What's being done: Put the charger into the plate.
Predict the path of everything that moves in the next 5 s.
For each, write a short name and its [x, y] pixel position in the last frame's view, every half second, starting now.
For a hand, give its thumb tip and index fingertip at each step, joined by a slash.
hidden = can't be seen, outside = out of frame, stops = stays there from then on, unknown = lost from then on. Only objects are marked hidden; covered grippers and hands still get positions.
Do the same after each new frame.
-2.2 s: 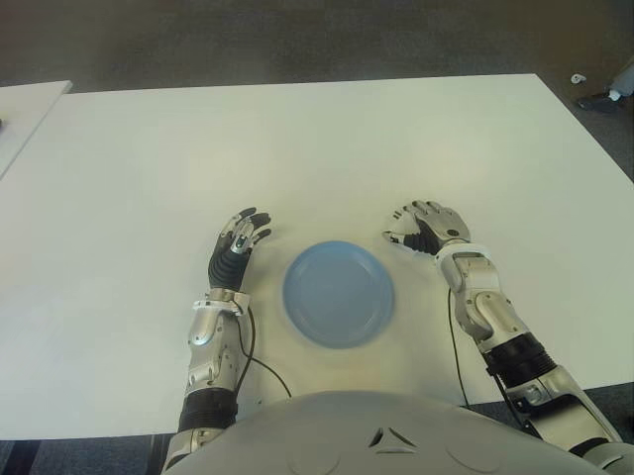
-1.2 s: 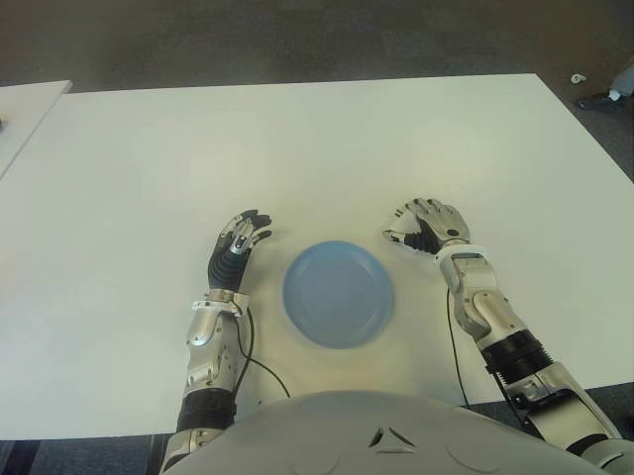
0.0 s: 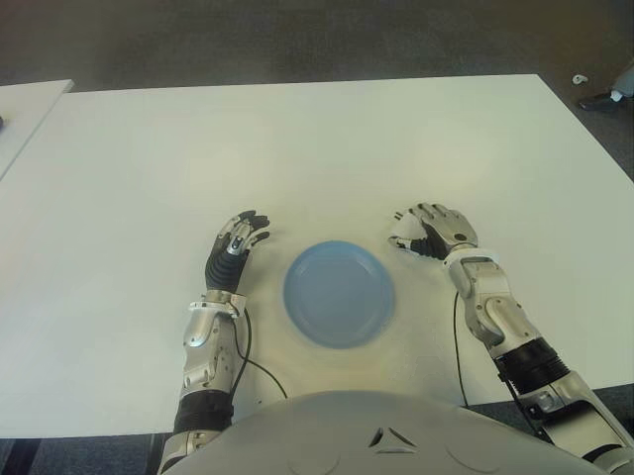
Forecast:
white charger: [410, 228] [411, 228] [412, 228] [412, 228] [413, 228] [413, 227] [413, 227] [411, 215] [409, 201] [403, 176] [380, 168]
right robot hand: [389, 239]/[409, 210] [392, 243]/[411, 210] [394, 240]/[413, 207] [395, 241]/[415, 207] [399, 246]/[421, 212] [399, 246]/[421, 212] [399, 247]/[421, 213] [397, 237]/[418, 199] [393, 223]/[414, 182] [386, 201]/[408, 154] [364, 197]/[384, 143]

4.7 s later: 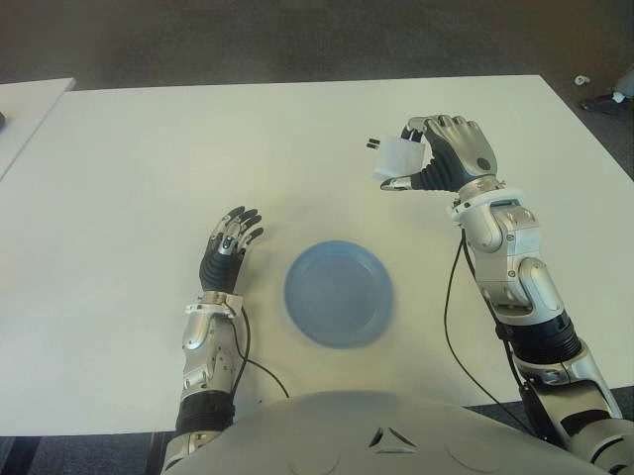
white charger: [399, 159] [368, 173] [350, 188] [336, 209] [329, 225] [331, 237] [336, 246] [342, 249] [340, 251] [338, 276] [339, 277]
right robot hand: [381, 187]/[403, 137] [353, 203]/[371, 147] [338, 218]/[352, 162] [326, 239]/[337, 184] [320, 254]/[328, 200] [323, 265]/[330, 213] [328, 274]/[335, 223] [333, 275]/[342, 227] [333, 278]/[339, 229] [328, 269]/[326, 219] [329, 269]/[327, 217]

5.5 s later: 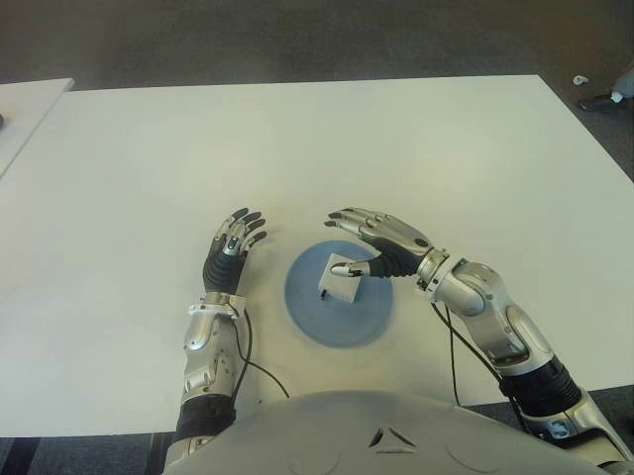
right robot hand: [331, 269]/[329, 215] [338, 230]/[351, 174] [376, 181]/[395, 149] [386, 190]/[406, 157] [395, 207]/[413, 176] [401, 217]/[417, 190] [390, 222]/[407, 189] [387, 216]/[404, 182] [389, 210]/[406, 178] [392, 207]/[409, 177] [394, 208]/[410, 180]

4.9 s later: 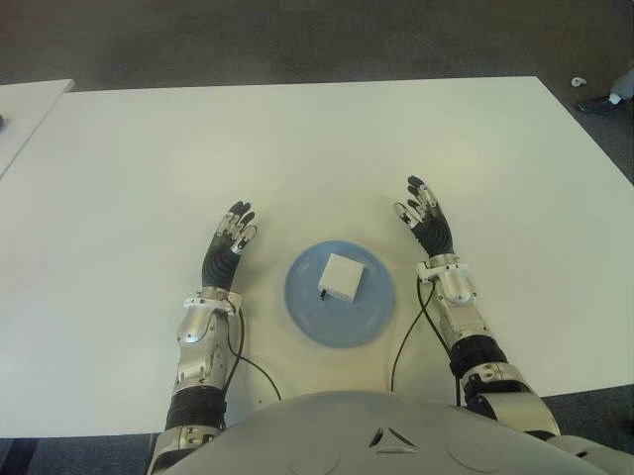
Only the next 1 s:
right robot hand: [395, 205]/[411, 176] [387, 233]/[406, 200] [390, 237]/[410, 207]

